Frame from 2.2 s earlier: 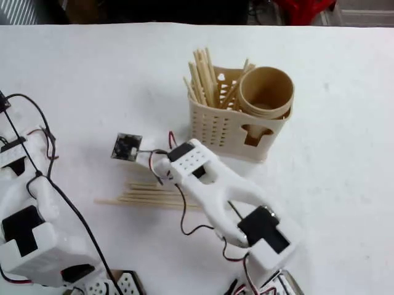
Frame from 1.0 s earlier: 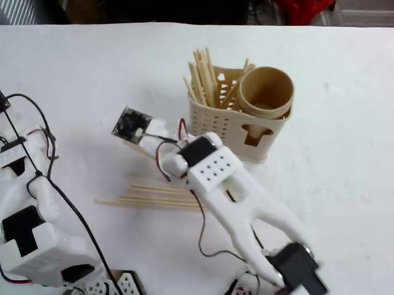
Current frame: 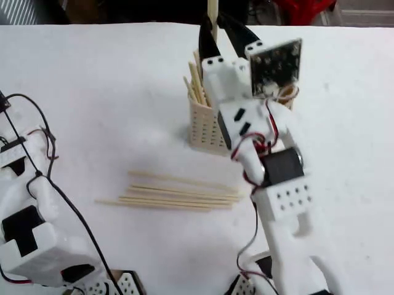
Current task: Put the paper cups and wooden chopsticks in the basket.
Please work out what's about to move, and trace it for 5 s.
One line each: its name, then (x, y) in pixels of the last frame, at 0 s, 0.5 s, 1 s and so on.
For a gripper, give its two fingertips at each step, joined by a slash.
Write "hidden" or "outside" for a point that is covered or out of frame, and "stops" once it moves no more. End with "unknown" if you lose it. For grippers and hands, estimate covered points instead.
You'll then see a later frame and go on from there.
wooden chopstick: (213, 34) (213, 49) (228, 97) stops
wooden chopstick: (187, 192) (187, 192) (187, 192) (187, 192) (187, 192) (187, 189) (188, 187) stops
right gripper: (206, 17)/(219, 14) (207, 46)/(218, 45) (219, 69)/(241, 60) (188, 165)/(202, 151) (172, 197)/(173, 178) (173, 192)/(174, 178) (175, 187)/(176, 178) (176, 186)/(177, 178) (176, 191)/(178, 178) (177, 185)/(178, 178) (175, 191)/(178, 177)

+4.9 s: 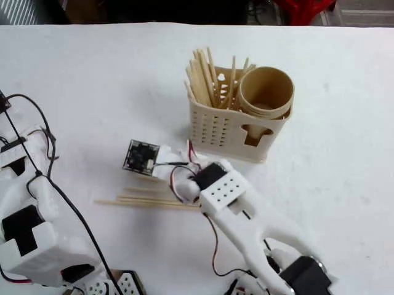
wooden chopstick: (153, 205) (153, 205) (153, 205) (153, 203) (155, 197) (155, 198) (158, 197) (160, 188) (161, 168) (163, 88) (180, 90)
wooden chopstick: (175, 202) (175, 202) (175, 202) (175, 200) (175, 194) (175, 195) (175, 196) (176, 191) (181, 176) (175, 104) (187, 102)
wooden chopstick: (183, 181) (183, 181) (184, 181) (181, 178) (173, 172) (171, 170) stops
wooden chopstick: (181, 194) (181, 194) (181, 194) (182, 192) (183, 187) (185, 186) (186, 186) stops
wooden chopstick: (178, 199) (178, 199) (178, 199) (178, 197) (179, 191) (179, 191) (179, 191) (180, 188) stops
right gripper: (177, 186)/(180, 175) (171, 208)/(173, 184) (173, 208)/(175, 186) (175, 205)/(176, 187) (175, 197)/(177, 190) (173, 198)/(174, 191) (172, 199)/(173, 193) (173, 193)/(174, 188) (178, 178)/(180, 173) (169, 103)/(177, 98) (180, 90)/(192, 84)

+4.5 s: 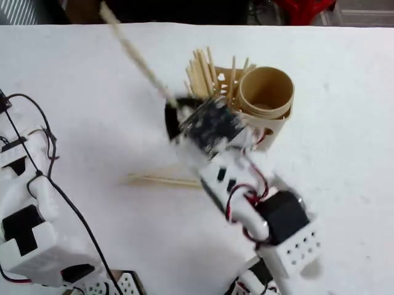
wooden chopstick: (163, 88) (180, 90) (196, 92) (213, 95) stops
wooden chopstick: (175, 104) (187, 102) (198, 99) (209, 96) (208, 97) stops
wooden chopstick: (170, 168) (170, 168) (170, 168) (170, 168) (170, 168) (170, 168) (170, 168) (172, 170) (178, 170) (185, 158) (188, 104)
wooden chopstick: (184, 181) (184, 181) (184, 181) (184, 181) (184, 181) (184, 181) (184, 181) (184, 179) (184, 175) (184, 170) (183, 168)
wooden chopstick: (180, 186) (180, 186) (180, 186) (180, 186) (180, 186) (180, 186) (180, 186) (180, 186) (182, 190) (183, 194) (183, 194)
right gripper: (169, 103)/(177, 98) (180, 90)/(192, 84) (190, 76)/(208, 69) (201, 62)/(223, 55) (192, 107)/(205, 92) (182, 153)/(188, 128) (173, 189)/(173, 156) (171, 185)/(172, 161) (173, 175)/(176, 165) (180, 159)/(183, 153) (176, 95)/(183, 90)

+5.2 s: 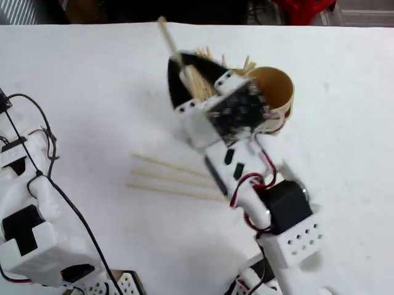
wooden chopstick: (188, 74) (207, 67) (223, 67) (224, 91) stops
left gripper: (30, 161)/(37, 159) (30, 161)/(37, 159) (30, 161)/(37, 159) (30, 161)/(37, 159) (30, 161)/(38, 158) (41, 156)/(48, 154) (63, 147)/(70, 146) stops
right gripper: (172, 58)/(181, 53) (196, 50)/(205, 46) (219, 52)/(228, 49) (238, 103)/(246, 100) (255, 190)/(261, 187) (259, 204)/(265, 201) (262, 205)/(268, 202) stops

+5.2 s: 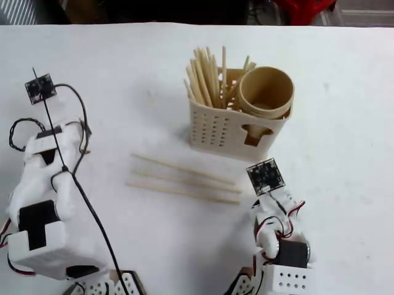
wooden chopstick: (183, 194) (183, 194) (183, 194) (183, 194) (183, 194) (183, 194) (183, 194) (183, 194) (182, 193) (182, 191) (183, 176)
left gripper: (63, 147)/(70, 146) (63, 147)/(70, 146) (63, 147)/(70, 146) (59, 148)/(67, 147) (87, 152)/(95, 154) (138, 159)/(145, 166) (182, 180)/(183, 196) (186, 185)/(187, 202) (188, 187)/(190, 200) (187, 188)/(188, 193) (180, 176)/(181, 180)

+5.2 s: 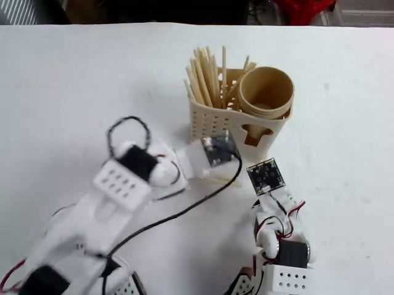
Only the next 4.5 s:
wooden chopstick: (183, 166) (215, 66) (242, 46) (227, 49) (232, 75) (235, 85) stops
left gripper: (176, 167)/(178, 171) (211, 66)/(215, 71) (241, 40)/(246, 43) (226, 36)/(231, 39) (218, 35)/(233, 40) (198, 66)/(213, 76) (184, 136)/(191, 152) (181, 170)/(185, 185) (181, 171)/(184, 183) (180, 172)/(182, 180)

